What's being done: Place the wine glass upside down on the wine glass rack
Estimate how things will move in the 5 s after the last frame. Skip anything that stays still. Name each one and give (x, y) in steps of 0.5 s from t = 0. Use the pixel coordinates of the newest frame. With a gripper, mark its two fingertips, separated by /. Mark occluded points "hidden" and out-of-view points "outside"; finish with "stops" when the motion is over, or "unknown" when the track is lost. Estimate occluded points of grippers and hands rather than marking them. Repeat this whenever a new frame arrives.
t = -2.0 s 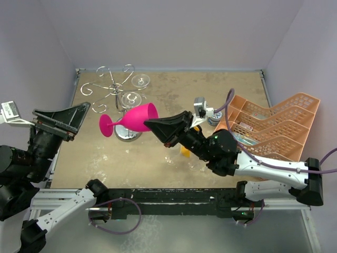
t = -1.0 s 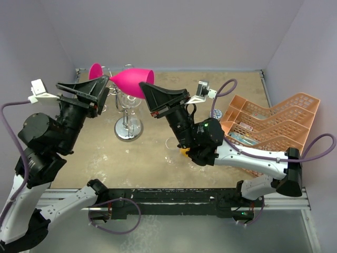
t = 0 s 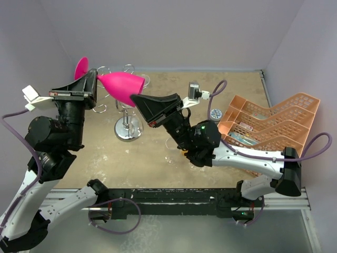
pink wine glass: (115, 84) (106, 91) (92, 112) (97, 124) (100, 127) (94, 118) (89, 118) (89, 122) (91, 126) (90, 127) (78, 131)
robot's left gripper: (95, 69)/(95, 69) (86, 72)/(86, 72) (84, 94)/(85, 94) (95, 108)/(96, 108) (101, 112)/(102, 113) (94, 113)/(98, 115) (81, 122)/(92, 124) (73, 124)/(78, 121) (77, 119)/(79, 116) (84, 115)/(84, 114) (66, 115)/(67, 115)
robot's right gripper: (131, 95)/(131, 95) (141, 105)/(145, 100) (122, 114)/(130, 106) (102, 110)/(110, 108) (104, 103)/(111, 104) (98, 109)/(98, 109) (94, 110)/(94, 110) (95, 113)/(95, 113) (95, 117)/(95, 117) (96, 117)/(96, 117) (103, 120)/(106, 120)

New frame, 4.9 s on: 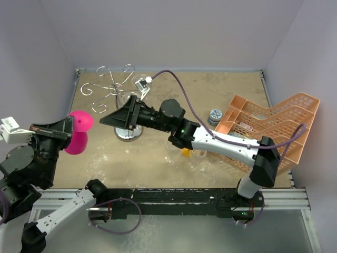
pink wine glass: (77, 132) (83, 124) (89, 109) (92, 104) (94, 101) (98, 98) (98, 96) (93, 96) (87, 98) (85, 100) (84, 102)
robot's left gripper: (72, 116)/(72, 116) (78, 108)/(78, 107) (86, 92)/(86, 92) (90, 88)/(90, 87) (93, 86)/(93, 86) (98, 84)/(98, 83) (95, 80)/(95, 79) (88, 79)/(88, 79) (82, 81)/(82, 81) (78, 84)/(78, 84) (75, 87)/(76, 86)
robot's right gripper: (100, 120)/(104, 120) (120, 122)/(122, 118) (140, 132)/(139, 123) (141, 134)/(140, 125) (141, 134)/(140, 126) (141, 135)/(140, 126) stops

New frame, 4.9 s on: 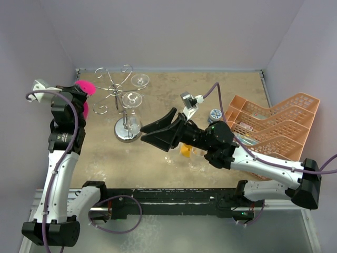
pink wine glass: (82, 101) (90, 106) (90, 106) (90, 105) (92, 104) stops
clear wine glass: (173, 150) (173, 150) (173, 150) (173, 150) (173, 150) (173, 150) (171, 144) (179, 126) (190, 107) (190, 92) (179, 85)
robot's left gripper: (76, 85)/(76, 85) (77, 91)/(77, 90) (75, 99)/(78, 94) (70, 108)/(80, 100) (78, 117)/(89, 112) (79, 116)/(90, 112) (80, 113)/(92, 109) (102, 97)/(111, 97) (116, 74)/(120, 73) (142, 73)/(144, 68) (152, 74)/(152, 69)
robot's right gripper: (141, 136)/(141, 129) (139, 134)/(140, 128) (137, 130)/(142, 127) (144, 134)/(154, 130) (160, 145)/(169, 141) (165, 150)/(167, 148) (164, 146)/(165, 145) (181, 125)/(182, 125) (196, 107)/(197, 107) (201, 92)/(201, 93) (188, 86)/(188, 86)

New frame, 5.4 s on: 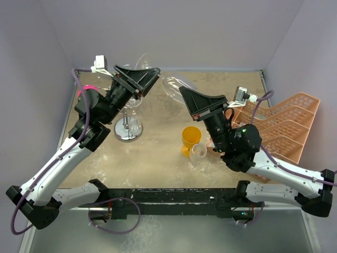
clear wine glass: (171, 82) (162, 84) (154, 85) (141, 89) (139, 110) (140, 117) (147, 118) (155, 118) (163, 118) (167, 116) (166, 112)
robot's left gripper: (158, 74)/(158, 69) (151, 67)/(151, 67) (141, 69)/(142, 69) (135, 74)/(136, 74) (145, 102)/(145, 103) (147, 113)/(147, 114) (149, 118)/(150, 119) (154, 124)/(154, 125) (153, 120)/(157, 129) (152, 112)/(154, 115) (159, 110)/(160, 109)
robot's right gripper: (181, 87)/(181, 86) (174, 90)/(174, 90) (172, 98)/(174, 97) (179, 107)/(182, 106) (160, 104)/(165, 103) (159, 107)/(163, 109) (149, 114)/(153, 114) (152, 119)/(152, 119) (166, 115)/(166, 115) (170, 112)/(170, 112) (169, 110)/(169, 110)

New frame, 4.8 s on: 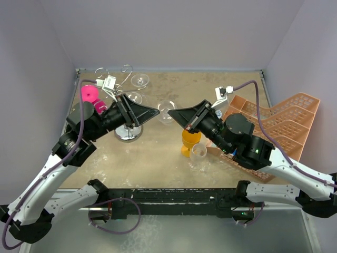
clear wine glass: (167, 113) (166, 112) (171, 104) (166, 58) (130, 34) (85, 51) (82, 80) (92, 87) (99, 84) (102, 76) (100, 73)
robot's left gripper: (155, 111)/(158, 110) (162, 109)/(163, 108) (167, 101)/(167, 100) (173, 57)/(173, 57) (125, 18)/(125, 17) (70, 40)/(70, 40) (77, 76)/(77, 76) (89, 78)/(89, 78) (95, 75)/(96, 75) (98, 68)/(98, 68) (95, 64)/(95, 64)
robot's right gripper: (170, 110)/(170, 110) (168, 110)/(168, 110) (167, 107)/(172, 108) (181, 108)/(184, 107) (175, 108)/(180, 107) (171, 112)/(176, 110) (168, 115)/(173, 114) (167, 117)/(172, 116) (166, 117)/(171, 117) (163, 118)/(169, 118) (162, 119)/(168, 118)

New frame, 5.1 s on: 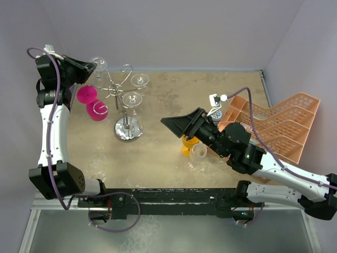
clear wine glass: (100, 73) (100, 78) (102, 81) stops
orange wine glass: (190, 140) (190, 140) (190, 140) (190, 140) (190, 140) (190, 140) (190, 140) (190, 134) (192, 118) (197, 103) (188, 87)
robot's left gripper: (95, 65)/(95, 64) (93, 70)/(93, 70) (93, 73)/(93, 72) (86, 74)/(88, 72) (74, 68)/(78, 64) (86, 87)/(92, 85) (94, 100)/(101, 100) (92, 97)/(99, 98) (84, 93)/(97, 93) (112, 80)/(118, 77) (147, 80)/(150, 76)
robot's right gripper: (162, 119)/(168, 118) (162, 119)/(168, 118) (162, 119)/(168, 118) (162, 119)/(168, 119) (166, 122)/(176, 123) (173, 133)/(186, 133) (177, 134)/(186, 132) (179, 135)/(179, 135) (190, 113)/(190, 113) (203, 97)/(203, 97) (195, 83)/(195, 83)

